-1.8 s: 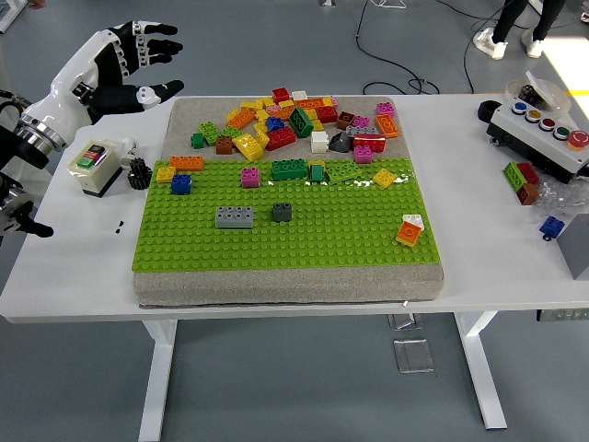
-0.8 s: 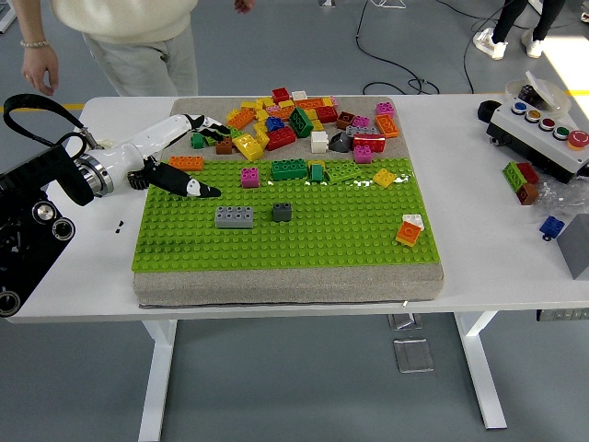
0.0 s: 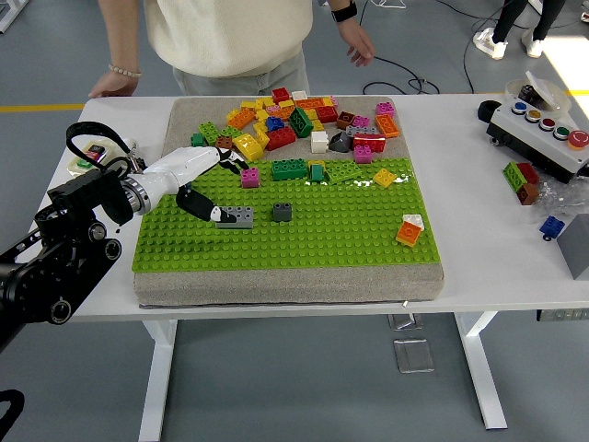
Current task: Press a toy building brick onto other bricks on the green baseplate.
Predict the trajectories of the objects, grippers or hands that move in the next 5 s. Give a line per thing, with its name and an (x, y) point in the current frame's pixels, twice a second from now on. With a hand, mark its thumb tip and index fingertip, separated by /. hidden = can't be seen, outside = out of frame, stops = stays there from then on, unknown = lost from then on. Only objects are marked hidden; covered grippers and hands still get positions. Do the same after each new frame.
white and black robot hand: (237, 219)/(248, 168) (244, 232)/(257, 186) (239, 234)/(251, 194) (237, 234)/(251, 196) (233, 233)/(247, 199) (232, 234)/(245, 202) (232, 229)/(244, 203) (231, 227)/(244, 204) (229, 228)/(243, 206) (230, 228)/(244, 206) (235, 224)/(246, 206)
human hand on the left: (89, 96)/(103, 101) (136, 101)/(150, 104) stops
human hand on the right: (349, 52)/(363, 64) (429, 93)/(414, 98) stops

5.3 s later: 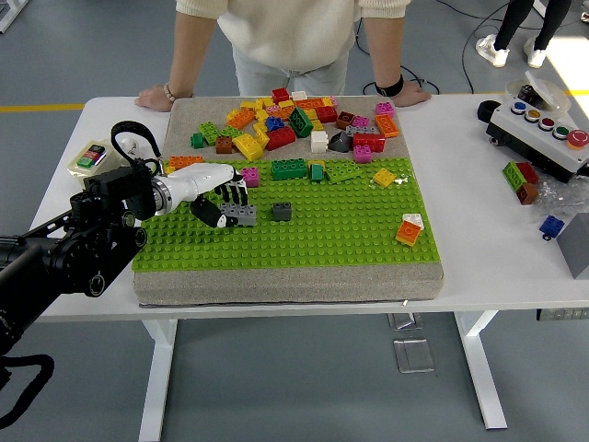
long light gray brick: (238, 215) (234, 213) (233, 222) (234, 228) (235, 231) stops
white and black robot hand: (237, 222)/(246, 205) (233, 221)/(241, 205) (233, 229)/(241, 213) (234, 235)/(241, 219) (235, 237)/(241, 221) (237, 240)/(245, 224) (236, 237)/(246, 217) (232, 245)/(249, 215) (234, 243)/(250, 206) (235, 244)/(251, 203) (239, 241)/(254, 200)

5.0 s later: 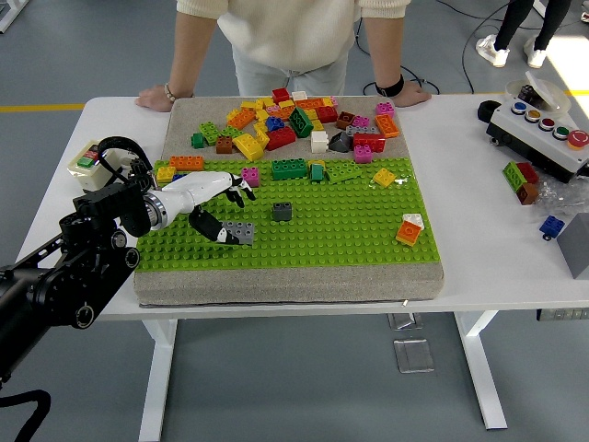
white and black robot hand: (239, 241)/(254, 200) (243, 240)/(257, 197) (243, 241)/(258, 199) (243, 241)/(258, 200) (244, 240)/(258, 199) (244, 239)/(257, 199) (247, 242)/(262, 203) (252, 249)/(270, 211) (258, 259)/(276, 223) (252, 263)/(271, 228) (250, 263)/(267, 228)

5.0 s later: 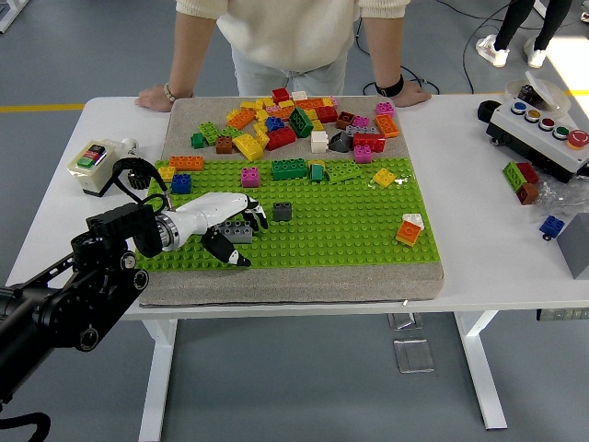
white and black robot hand: (250, 263)/(267, 228) (249, 263)/(265, 227) (250, 243)/(265, 206) (235, 224)/(246, 186) (235, 223)/(239, 186) (243, 231)/(238, 202) (247, 242)/(236, 220) (248, 246)/(236, 226) (249, 246)/(237, 227) (247, 247)/(235, 227) (245, 250)/(234, 229)

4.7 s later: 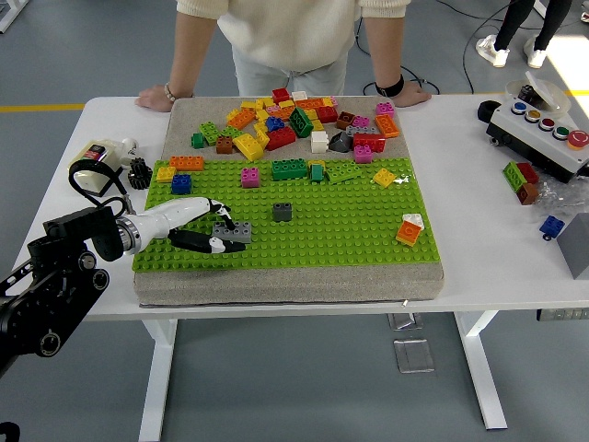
small dark gray brick: (282, 212) (283, 213) (285, 214) (284, 213) (283, 213) (283, 213) (283, 213) (279, 212) (252, 216) (234, 216) (243, 204)
white and black robot hand: (246, 248)/(234, 228) (245, 252)/(235, 229) (248, 253)/(237, 230) (241, 252)/(231, 230) (242, 251)/(230, 231) (243, 251)/(230, 232) (244, 253)/(231, 233) (244, 249)/(232, 228) (243, 224)/(232, 196) (242, 203)/(232, 168) (241, 199)/(231, 161)
human hand on the right: (431, 96)/(414, 101) (431, 96)/(414, 101) (431, 96)/(414, 101) (431, 96)/(414, 101) (431, 96)/(414, 101) (431, 96)/(414, 101) (372, 109)/(373, 120) (264, 209)/(291, 213) (247, 208)/(255, 219) (236, 204)/(229, 222) (245, 194)/(240, 211)

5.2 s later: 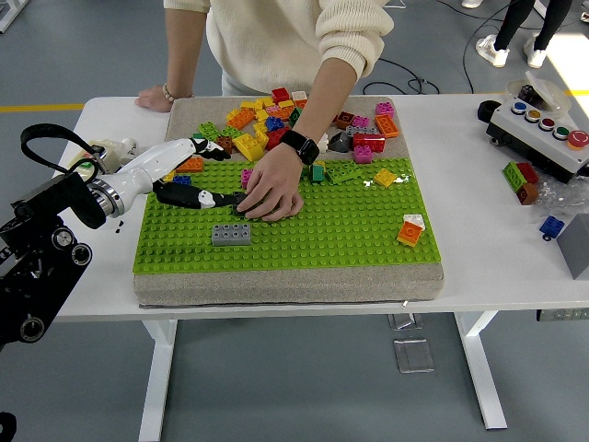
white and black robot hand: (240, 198)/(230, 157) (225, 202)/(227, 141) (225, 194)/(234, 129) (224, 167)/(231, 140) (231, 183)/(240, 154) (232, 207)/(247, 157) (236, 215)/(250, 167) (241, 215)/(252, 168) (239, 218)/(249, 173) (238, 218)/(246, 180) (238, 218)/(245, 185)
human hand on the right: (247, 192)/(238, 209) (393, 88)/(407, 98) (443, 92)/(425, 96) (444, 97)/(426, 102) (445, 99)/(426, 103) (445, 99)/(426, 103) (445, 99)/(426, 103) (445, 99)/(426, 103) (410, 101)/(397, 110) (269, 114)/(281, 143) (258, 122)/(279, 157)

